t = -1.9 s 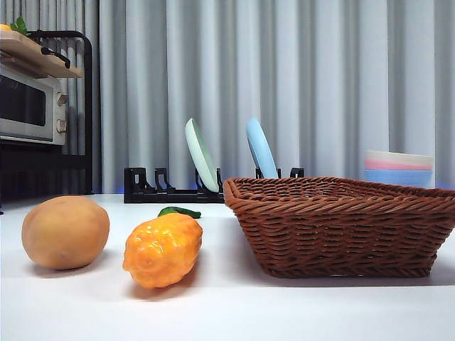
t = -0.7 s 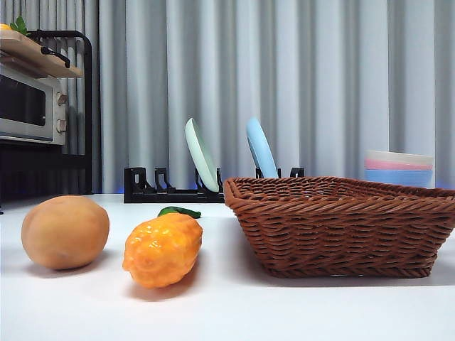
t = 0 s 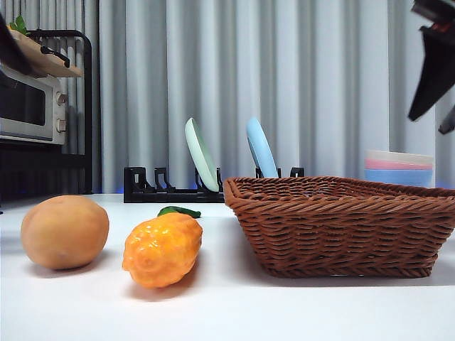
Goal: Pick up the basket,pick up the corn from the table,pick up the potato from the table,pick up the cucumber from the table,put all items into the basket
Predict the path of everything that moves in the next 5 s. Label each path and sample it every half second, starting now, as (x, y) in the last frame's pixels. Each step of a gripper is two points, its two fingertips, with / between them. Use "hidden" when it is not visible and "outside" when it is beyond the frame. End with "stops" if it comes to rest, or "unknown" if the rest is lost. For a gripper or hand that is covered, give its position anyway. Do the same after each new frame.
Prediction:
brown wicker basket: (344, 227) (344, 226) (363, 204) (376, 99) (378, 83) (365, 116) (332, 115) (315, 112) stops
green cucumber: (178, 214) (178, 214) (178, 214) (178, 214) (177, 192) (172, 126) hidden hidden hidden hidden hidden
left gripper: (32, 72)/(14, 86) (54, 59)/(1, 93) (105, 78)/(62, 112) (181, 164)/(138, 176) (181, 195)/(145, 199) (189, 124)/(162, 122) (255, 106)/(229, 106) (290, 96)/(264, 98) outside (93, 123)/(14, 129) (124, 220)/(35, 223)
right gripper: (411, 119)/(441, 131) (366, 184)/(416, 196) (382, 167)/(392, 173) (414, 61)/(424, 67) (422, 43)/(432, 50) (401, 80)/(410, 86) (364, 84)/(374, 89) (344, 85)/(354, 90) stops

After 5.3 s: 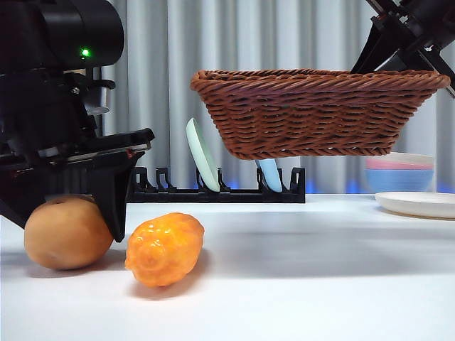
brown wicker basket: (317, 114) (310, 113) (296, 112) (309, 115) (323, 113) (334, 99) (334, 99) (334, 99) (335, 101) (331, 104) (318, 105)
tan potato: (69, 233) hidden (223, 45) (238, 85) (260, 93) (272, 79) (272, 79) (272, 79) (272, 80) (267, 83) (247, 83)
orange-yellow corn cob: (164, 250) (164, 250) (164, 250) (164, 250) (164, 250) (164, 250) (164, 250) (157, 249) (130, 248) hidden hidden
left gripper: (120, 241)/(41, 238) outside (260, 52)/(203, 58) outside outside (218, 146)/(113, 151) (210, 206)/(117, 215) (202, 237)/(120, 241) (174, 262)/(111, 250) outside outside
right gripper: (343, 85)/(353, 90) (337, 84)/(347, 89) (325, 81)/(335, 86) (337, 86)/(347, 91) (349, 86)/(359, 91) (362, 72)/(372, 77) (363, 72)/(373, 77) (363, 72)/(373, 77) (364, 72)/(374, 77) (360, 73)/(370, 78) (344, 74)/(354, 78)

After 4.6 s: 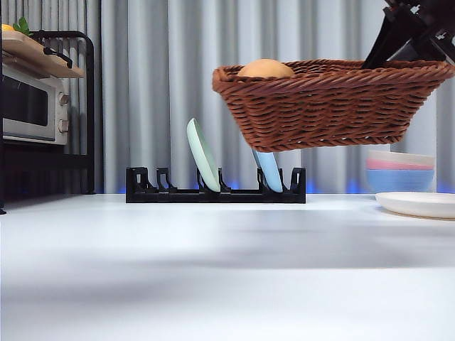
brown wicker basket: (331, 104) (316, 106) (303, 110) (298, 140) (270, 200) (249, 224) stops
tan potato: (266, 83) (244, 83) (227, 87) (228, 119) (216, 179) (205, 200) stops
orange-yellow corn cob: hidden hidden (255, 42) (298, 99) (273, 160) (259, 185) stops
left gripper: outside outside (274, 36)/(223, 34) outside outside outside outside outside outside (54, 62)/(43, 72) (47, 58)/(37, 67)
right gripper: (359, 73)/(369, 78) (341, 74)/(351, 79) (327, 77)/(337, 82) (325, 107)/(335, 111) (303, 161)/(328, 169) (304, 123)/(351, 147) (331, 52)/(379, 87) outside (414, 42)/(425, 44) (421, 97)/(427, 104) (421, 96)/(427, 104)

